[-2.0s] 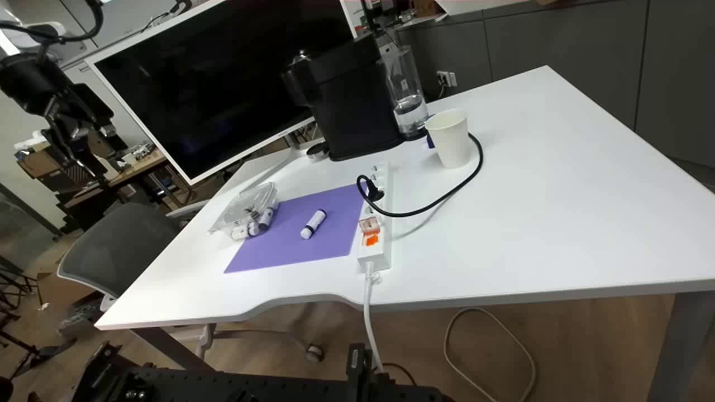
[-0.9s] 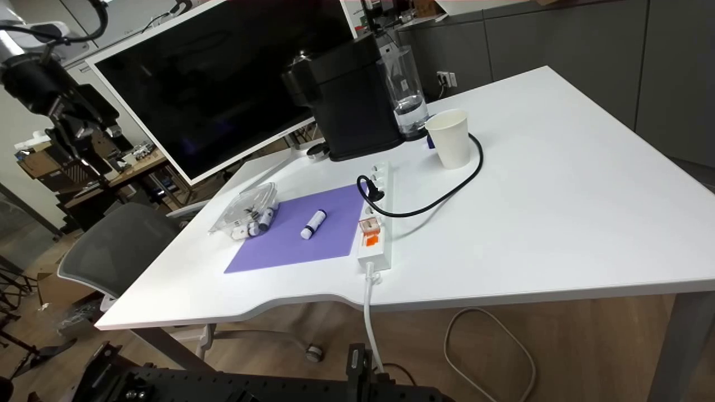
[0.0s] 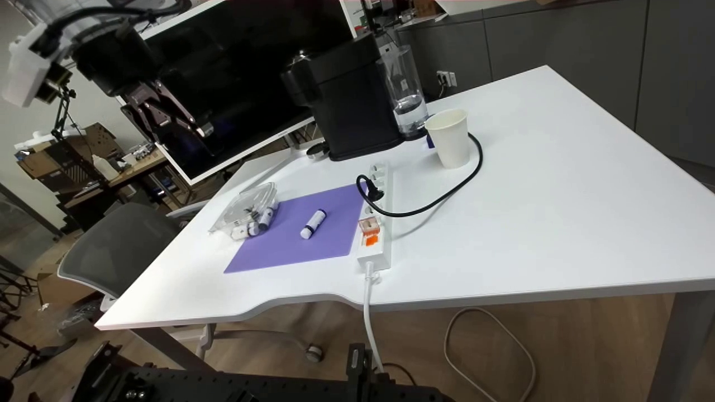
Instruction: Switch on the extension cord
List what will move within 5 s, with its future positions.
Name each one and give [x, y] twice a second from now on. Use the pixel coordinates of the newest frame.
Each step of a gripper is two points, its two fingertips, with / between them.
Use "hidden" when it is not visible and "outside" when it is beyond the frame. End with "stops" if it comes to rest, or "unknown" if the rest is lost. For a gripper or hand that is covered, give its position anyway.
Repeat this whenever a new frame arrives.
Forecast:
gripper: [219, 150]/[191, 159] [241, 149]/[207, 165] [317, 148]/[275, 174] [332, 198]/[312, 203] [344, 208]/[344, 208] [344, 213]/[343, 213] [348, 227]/[348, 227] [365, 232]/[364, 232] [374, 228]/[374, 229] stops

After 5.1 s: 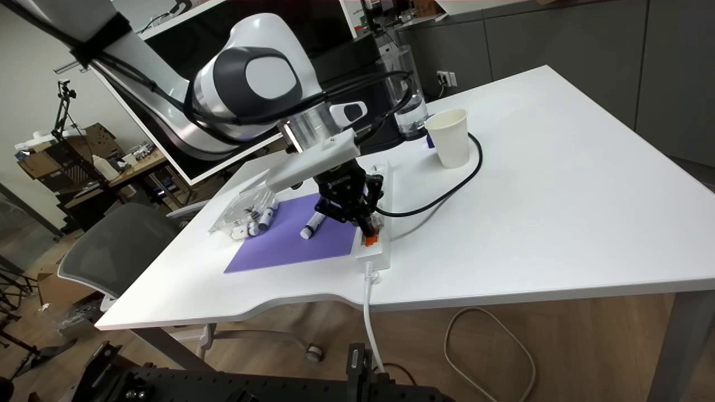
gripper: [373, 234]/[372, 234] [372, 234]/[372, 234] [366, 240]/[365, 240] [366, 243]/[366, 243] [368, 238]/[367, 238] [371, 236]/[370, 237] [372, 239]/[372, 239] [373, 240]/[373, 240] [374, 240]/[373, 240] [368, 238]/[368, 238] [342, 215]/[337, 217]

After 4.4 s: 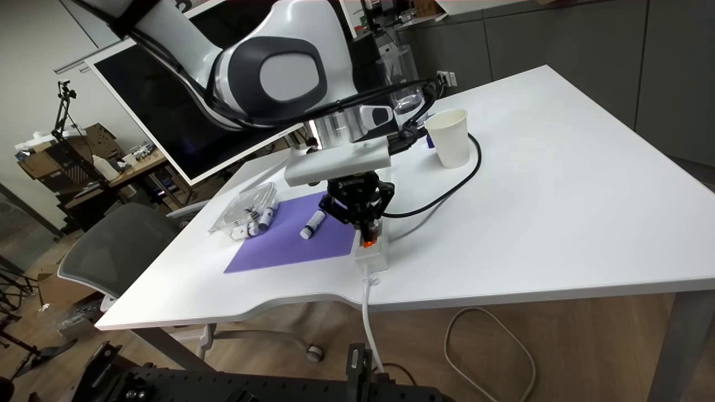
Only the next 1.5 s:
gripper: [371, 239]/[371, 239] [345, 222]/[343, 223] [345, 181]/[319, 193] [328, 161]/[282, 182]

